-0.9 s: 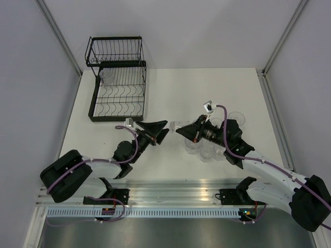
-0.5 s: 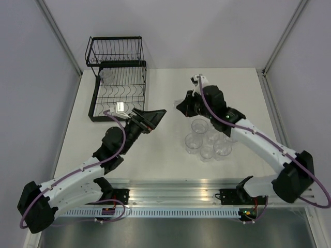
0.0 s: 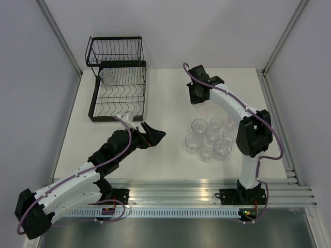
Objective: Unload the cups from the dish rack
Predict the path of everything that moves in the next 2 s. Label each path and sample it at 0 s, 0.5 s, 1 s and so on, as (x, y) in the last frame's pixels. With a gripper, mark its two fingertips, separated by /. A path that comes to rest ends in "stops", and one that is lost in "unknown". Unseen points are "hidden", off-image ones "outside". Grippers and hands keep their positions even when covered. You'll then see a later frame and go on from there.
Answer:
small clear plastic cup: (198, 102) (204, 110) (205, 113) stops
robot's left gripper: (152, 134)/(164, 132) (149, 138)/(162, 136) (148, 140)/(161, 139) (148, 139)/(161, 138) (144, 130)/(158, 132)
robot's right gripper: (195, 103)/(195, 103) (201, 113)/(201, 113) (199, 116)/(203, 115) (195, 105)/(209, 103) (208, 116)/(226, 115)

